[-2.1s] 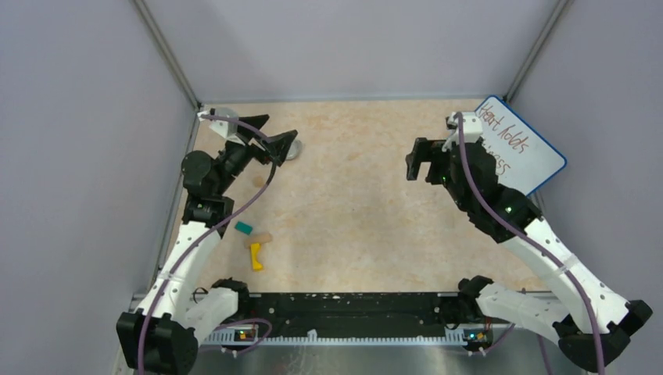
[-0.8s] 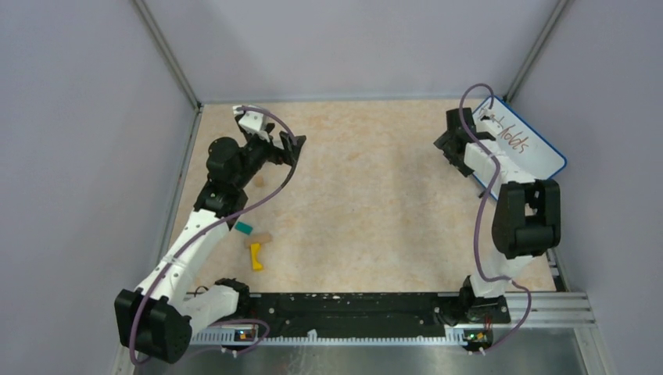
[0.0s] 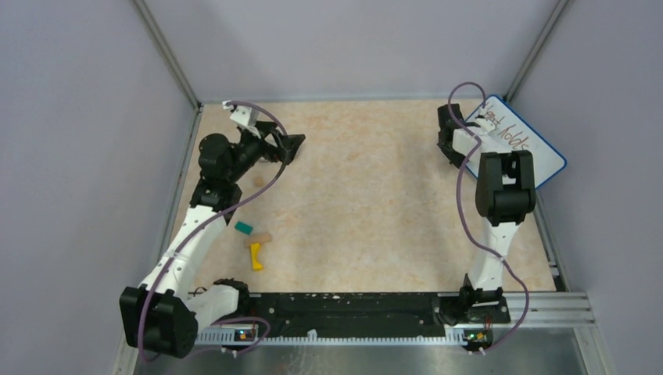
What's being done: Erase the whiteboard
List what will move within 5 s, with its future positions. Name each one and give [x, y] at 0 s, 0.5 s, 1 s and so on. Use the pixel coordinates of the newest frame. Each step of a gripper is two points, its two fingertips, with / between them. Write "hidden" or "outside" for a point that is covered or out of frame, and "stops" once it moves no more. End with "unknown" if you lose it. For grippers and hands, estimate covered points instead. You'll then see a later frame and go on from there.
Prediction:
blue-framed whiteboard: [506, 154] [506, 154] [504, 154] [492, 151] [457, 150] [442, 163] [430, 173] stops
robot's left gripper: [278, 123]/[303, 134] [279, 125]/[301, 134] [275, 123]/[295, 131] [272, 122]/[292, 129] [272, 122]/[292, 130] [272, 122]/[292, 129] [270, 120]/[291, 129] [270, 120]/[291, 129] [238, 116]/[267, 118] [235, 122]/[265, 122] [242, 122]/[270, 123]
robot's right gripper: [452, 152]/[463, 164] [455, 155]/[462, 162] [453, 162]/[456, 164] [442, 166]/[445, 168] [413, 183]/[416, 184] [403, 210]/[406, 210] [401, 205]/[412, 203] [372, 206]/[384, 201] [326, 171]/[339, 172] [300, 162]/[313, 168] [287, 156]/[297, 163]

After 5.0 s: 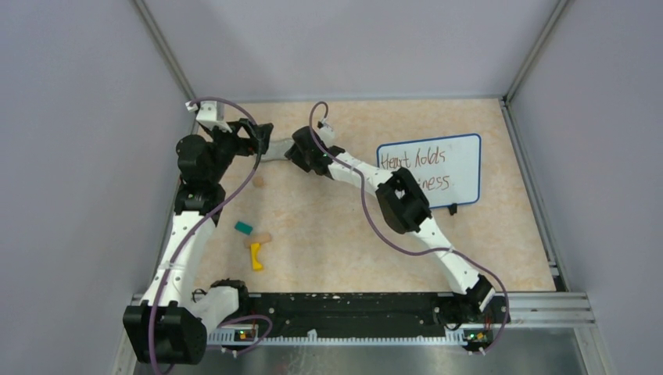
grey eraser pad: [278, 150] [281, 151] [308, 169] [328, 208] [334, 240] [336, 245] [340, 247] [339, 246] [336, 243] stops
robot's left gripper: [242, 121]/[270, 123] [244, 122]/[272, 125] [248, 122]/[275, 126] [252, 122]/[278, 125] [255, 122]/[280, 126] stops
robot's right gripper: [287, 155]/[296, 162] [293, 155]/[293, 156] [324, 160]/[324, 160] [351, 226]/[352, 226] [354, 234]/[354, 234] [354, 228]/[360, 221] [341, 223]/[357, 218] [322, 230]/[342, 231] [327, 236]/[348, 236] [314, 234]/[343, 232] [316, 236]/[339, 234]

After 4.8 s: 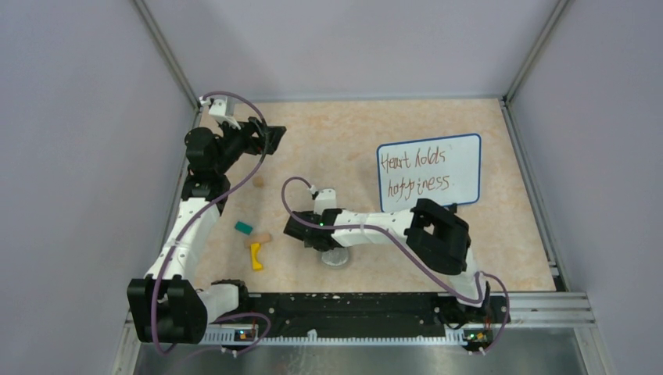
grey eraser pad: [335, 240] [335, 237] [341, 233] [381, 222] [446, 193] [453, 187] [477, 167] [486, 161] [481, 159] [474, 158] [461, 156]
robot's left gripper: [260, 123]/[284, 127] [260, 123]/[283, 127] [261, 122]/[285, 125] [281, 126]/[298, 131] [342, 158]/[353, 166] [370, 172]/[381, 180] [374, 181]/[383, 186] [381, 181]/[386, 184] [385, 180]/[387, 181] stops
robot's right gripper: [316, 236]/[339, 234] [323, 233]/[337, 232] [335, 229]/[335, 229] [367, 212]/[367, 212] [441, 183]/[441, 183] [450, 176]/[451, 176] [479, 154]/[480, 154] [484, 150]/[484, 151] [479, 150]/[479, 150] [475, 150]/[476, 150] [457, 148]/[458, 148]

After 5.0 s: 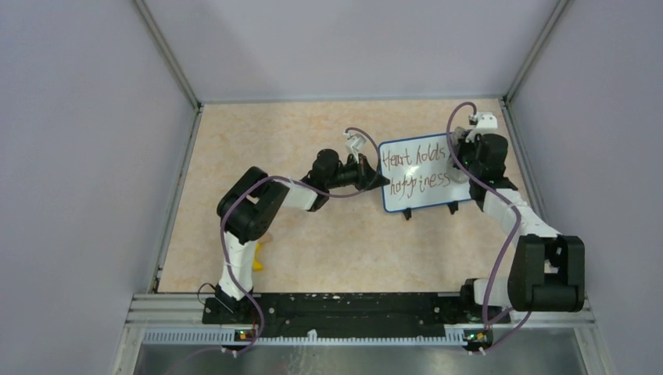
blue-framed whiteboard: [431, 171] [429, 169] [429, 169] [430, 169] [429, 169] [426, 167] [422, 163] [422, 161] stops
grey eraser pad: [460, 155] [425, 153] [408, 156] [433, 153] [459, 156] [452, 160] [417, 166] [392, 172] [418, 164] [435, 158] [437, 151]
robot's right gripper: [454, 148]/[454, 148] [417, 148]/[417, 147] [402, 150]/[403, 150] [432, 145]/[432, 145] [459, 151]/[460, 151] [445, 152]/[445, 152] [400, 158]/[400, 158] [384, 166]/[384, 166] [412, 158]/[413, 157] [434, 150]/[434, 150] [433, 142]/[433, 142]

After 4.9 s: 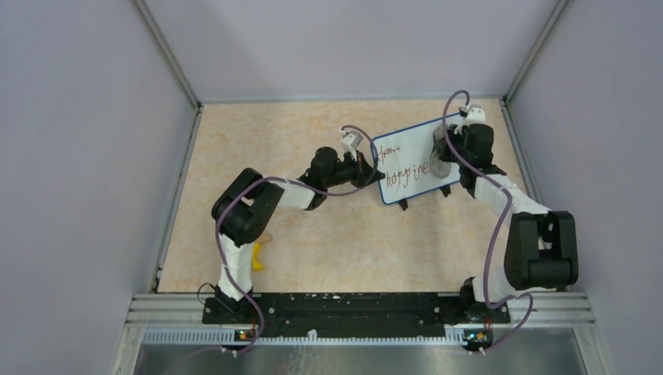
grey eraser pad: [442, 151] [398, 151] [421, 138] [447, 148] [460, 134] [456, 132] [445, 134] [413, 144] [382, 154] [378, 154] [402, 145]
robot's right gripper: [437, 143]/[437, 143] [391, 144]/[391, 144] [416, 131]/[416, 131] [444, 138]/[445, 138] [456, 125]/[456, 125] [450, 125]/[451, 125] [443, 124]/[443, 124] [402, 137]/[403, 137] [369, 153]/[369, 153] [365, 152]/[366, 152] [392, 141]/[392, 141]

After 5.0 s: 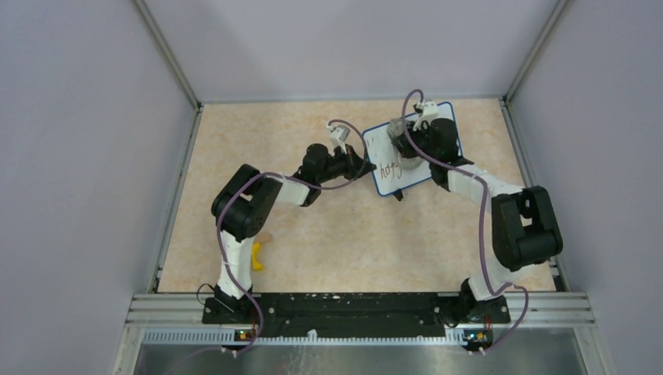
grey eraser pad: [404, 144] [432, 143] [391, 149] [375, 150] [376, 146] [434, 145] [415, 156] [382, 148] [382, 147] [380, 150] [377, 151]
robot's right gripper: [396, 140]/[396, 140] [422, 138]/[422, 138] [377, 144]/[377, 144] [360, 147]/[361, 146] [365, 142]/[365, 142] [427, 141]/[427, 141] [421, 150]/[422, 150] [362, 140]/[362, 139] [367, 141]/[367, 141] [378, 142]/[378, 142] [366, 146]/[367, 146]

